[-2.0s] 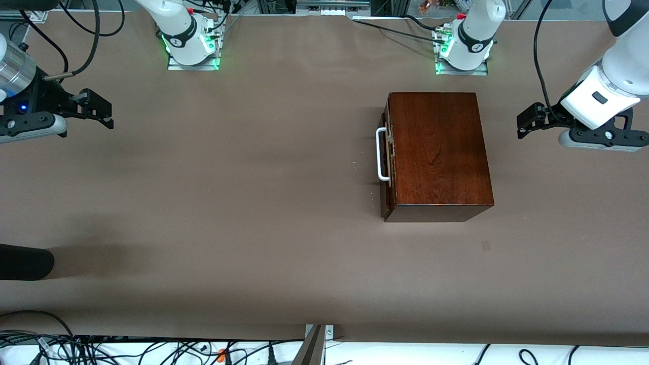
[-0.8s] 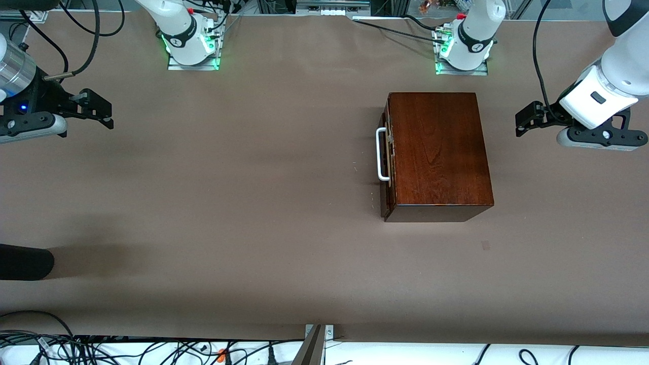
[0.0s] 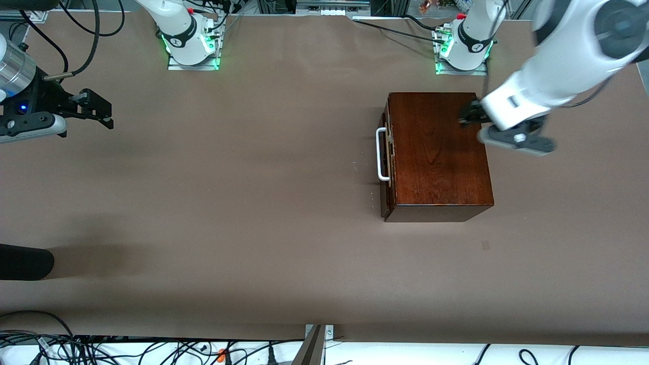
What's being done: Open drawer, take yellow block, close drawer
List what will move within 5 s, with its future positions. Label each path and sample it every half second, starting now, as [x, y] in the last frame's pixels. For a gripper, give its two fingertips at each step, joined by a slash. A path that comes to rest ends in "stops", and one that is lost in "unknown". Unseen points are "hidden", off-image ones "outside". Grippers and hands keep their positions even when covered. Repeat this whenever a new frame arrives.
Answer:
wooden drawer with white handle: [428, 156] [428, 156] [428, 156] [428, 156] [428, 156] [428, 156] [427, 156] [422, 156] [409, 156] [404, 156] [400, 156]
robot's left gripper: [460, 126]/[497, 135] [387, 132]/[422, 137] [350, 139]/[381, 142] [349, 145]/[378, 147] [352, 148]/[381, 149] [353, 149]/[381, 150] [351, 152]/[379, 152] [344, 153]/[372, 153] [329, 151]/[357, 152] [327, 151]/[355, 152] [313, 149]/[342, 151]

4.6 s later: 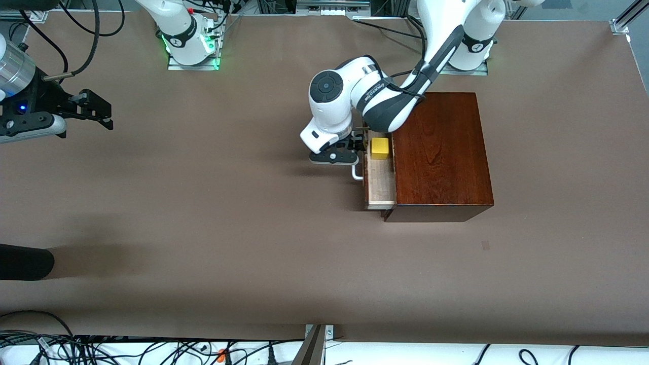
robot's left gripper: [325, 151]/[353, 152] [314, 149]/[343, 150] [334, 138]/[366, 137] [398, 146]/[435, 149] [477, 143]/[519, 146] [529, 143]/[569, 144] [526, 127]/[568, 131] stops
robot's right gripper: [67, 134]/[110, 127] [67, 134]/[110, 127] [68, 136]/[111, 129] [80, 140]/[119, 132] [135, 138]/[169, 122] [257, 133]/[282, 106] [342, 142]/[354, 114] [361, 146]/[366, 119] [366, 150]/[369, 124] [366, 161]/[369, 136] [367, 158]/[368, 142]

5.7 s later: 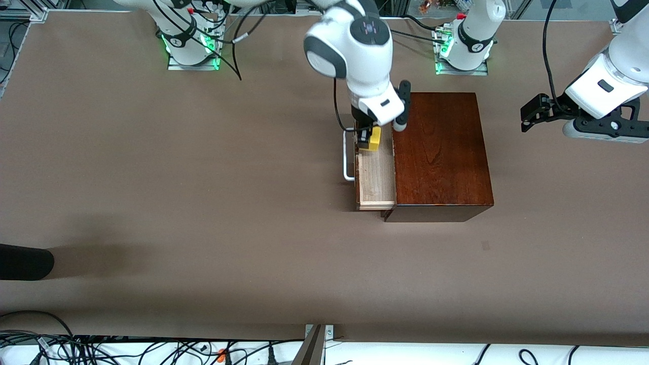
wooden drawer with white handle: [396, 156] [396, 156] [396, 156] [396, 156] [396, 156] [396, 156] [396, 156] [404, 156] [413, 156] [421, 156] [427, 156]
yellow block: [371, 139] [298, 153] [212, 183] [162, 194] [157, 198] [171, 195] [190, 192] stops
robot's left gripper: [524, 128]/[566, 133] [522, 126]/[564, 131] [465, 113]/[501, 125] [399, 105]/[423, 131] [348, 102]/[358, 134] [323, 108]/[323, 138] [333, 133]/[329, 160] [344, 142]/[339, 169] [357, 143]/[351, 171] [370, 143]/[367, 171] [384, 151]/[384, 181]
robot's right gripper: [365, 147]/[368, 131] [290, 156]/[301, 137] [194, 186]/[210, 169] [147, 196]/[165, 183] [144, 198]/[162, 189] [162, 193]/[178, 190] [182, 190]/[197, 189] [171, 192]/[197, 189] [128, 173]/[161, 168] [109, 159]/[145, 153] [96, 156]/[135, 149]

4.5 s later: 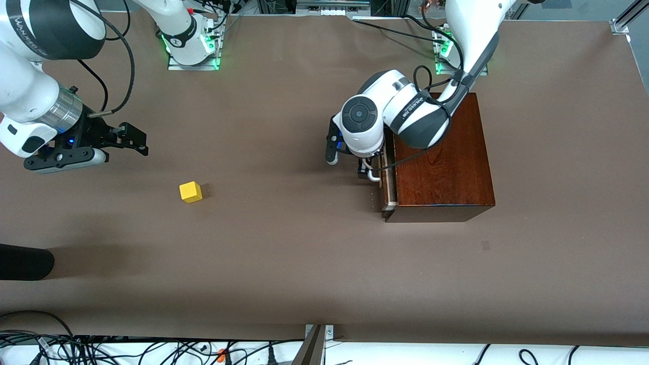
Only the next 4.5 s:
robot's left gripper: [369, 143]/[366, 171] [384, 152]/[384, 181] [386, 149]/[386, 178] [387, 148]/[388, 178] [382, 140]/[390, 169] [413, 126]/[437, 153] [483, 131]/[521, 147] [535, 133]/[576, 135] stops
robot's right gripper: [109, 158]/[145, 153] [99, 158]/[136, 151] [87, 151]/[126, 142] [86, 151]/[125, 142] [84, 155]/[124, 146] stops

